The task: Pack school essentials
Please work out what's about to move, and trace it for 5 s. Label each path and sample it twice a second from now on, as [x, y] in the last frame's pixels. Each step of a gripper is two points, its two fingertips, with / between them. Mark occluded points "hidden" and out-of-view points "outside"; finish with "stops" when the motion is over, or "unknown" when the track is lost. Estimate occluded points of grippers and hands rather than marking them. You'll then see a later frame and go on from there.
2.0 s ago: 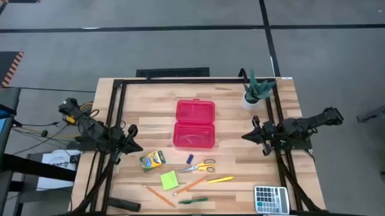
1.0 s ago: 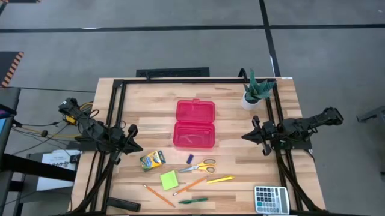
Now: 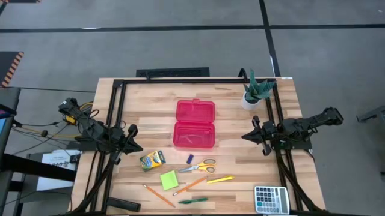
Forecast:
robot's left gripper: [143, 150]/[143, 150] [146, 140]/[146, 140] [146, 131]/[146, 131] [137, 120]/[131, 122] [156, 133]/[155, 138] [191, 154]/[194, 165] [198, 165]/[201, 175] [192, 165]/[196, 174] stops

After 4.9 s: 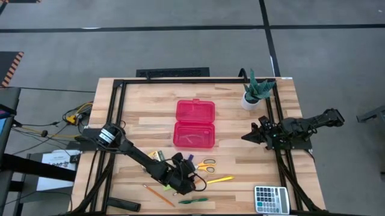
yellow-handled scissors: [200, 167] [204, 168] [209, 169] [214, 169] [209, 151] [201, 134] [197, 134] stops
robot's left gripper: [193, 166]/[196, 174] [191, 169]/[191, 171] [198, 174]/[199, 175] [207, 172]/[207, 173] [203, 156]/[204, 157] [198, 135]/[198, 136] [192, 137]/[193, 138] [191, 137]/[192, 139] [190, 135]/[192, 138] [199, 134]/[202, 140] [175, 158]/[177, 165]
robot's right gripper: [242, 139]/[242, 138] [242, 139]/[242, 139] [242, 139]/[242, 139] [242, 139]/[242, 139] [242, 139]/[242, 139] [242, 139]/[242, 139] [242, 139]/[242, 139] [242, 139]/[242, 139] [242, 139]/[242, 139] [252, 135]/[249, 133] [267, 138]/[265, 132]

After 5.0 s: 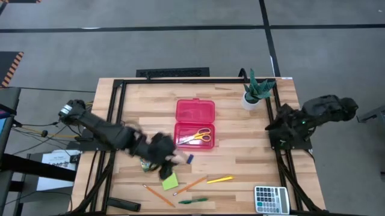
orange pencil: [159, 196] [159, 196] [159, 196] hidden hidden hidden [161, 211] hidden hidden hidden hidden
robot's left gripper: [175, 158]/[177, 165] [156, 170]/[161, 182] [166, 192]/[167, 205] [165, 195]/[164, 205] [163, 200]/[163, 201] [170, 198]/[170, 198] [177, 188]/[177, 188] [171, 210]/outside [175, 212]/outside [175, 211]/outside [172, 213]/outside
robot's right gripper: [267, 138]/[265, 132] [261, 152]/[260, 144] [260, 165]/[258, 157] [261, 167]/[259, 160] [260, 168]/[259, 160] [259, 166]/[257, 159] stops

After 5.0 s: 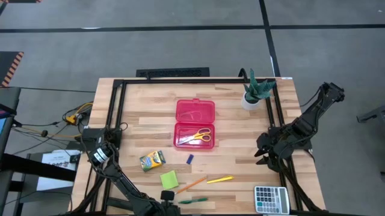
orange pencil: hidden hidden [164, 202] [164, 202] [164, 202] [164, 202] [164, 202] [164, 202] [164, 202] [168, 208] [170, 212]
green pen: [193, 201] [193, 201] [196, 194] stops
robot's left gripper: [172, 213]/outside [173, 211]/[173, 211] [178, 194]/[178, 194] [179, 198]/[180, 200] [177, 198]/[179, 209] [176, 193]/[178, 203] [177, 193]/[178, 204] [178, 197]/[179, 201] [179, 197]/[179, 198] [183, 191]/[183, 191] [187, 175]/[187, 175]
robot's right gripper: [256, 166]/[255, 158] [257, 166]/[255, 158] [257, 166]/[255, 158] [256, 165]/[254, 157] [256, 165]/[254, 157] [254, 163]/[253, 156] [252, 161]/[252, 154] [252, 161]/[253, 154] [253, 161]/[253, 154] [252, 160]/[252, 153] [246, 162]/[245, 154]

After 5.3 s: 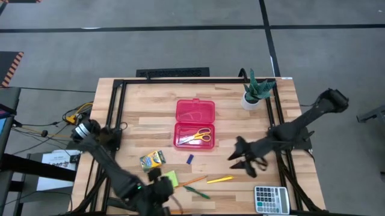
orange pencil: [189, 182] [189, 182] [189, 182] [189, 184] [193, 169] [196, 162] [196, 162] [196, 161] [196, 157] [197, 159] [199, 149]
green sticky note pad: [169, 180] [169, 180] [169, 180] [169, 180] [167, 164] [168, 159] [168, 158] [168, 158] [168, 158] [168, 158] hidden
blue eraser: [190, 159] [190, 159] [190, 159] [190, 159] [190, 158] [190, 154] [191, 152] stops
robot's left gripper: [172, 194]/[172, 194] [155, 208]/[155, 208] [156, 204]/[156, 204] [160, 197]/[160, 197] [164, 191]/[164, 191] [167, 176]/[169, 180] [170, 167]/[175, 175] [171, 165]/[177, 172] [171, 164]/[177, 171] [171, 163]/[177, 170] [172, 155]/[177, 160]
robot's right gripper: [227, 169]/[226, 161] [202, 182]/[199, 175] [199, 186]/[197, 179] [200, 176]/[200, 172] [200, 167]/[200, 167] [205, 158]/[205, 158] [205, 163]/[205, 157] [206, 162]/[207, 156] [207, 160]/[207, 159] [208, 164]/[208, 163] [212, 148]/[212, 147]

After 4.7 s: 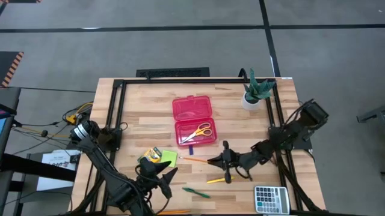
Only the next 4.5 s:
orange pencil: [197, 160] [200, 142] [202, 134] [202, 133] [203, 133] [203, 132] hidden hidden hidden hidden
robot's left gripper: [171, 161]/[177, 167] [175, 146]/[180, 150] [183, 143]/[190, 145] [198, 139]/[205, 145] [206, 127]/[213, 132] [213, 128]/[214, 128] [210, 122]/[211, 123] [207, 115]/[207, 115] [197, 119]/[197, 119] [192, 123]/[192, 123]
robot's right gripper: [208, 162]/[208, 161] [214, 143]/[214, 142] [214, 141]/[214, 140] [215, 140]/[215, 139] [215, 140]/[215, 138] [215, 139]/[215, 137] [220, 134]/[221, 127] [240, 142]/[239, 134] [242, 150]/[242, 143] [242, 150]/[241, 144]

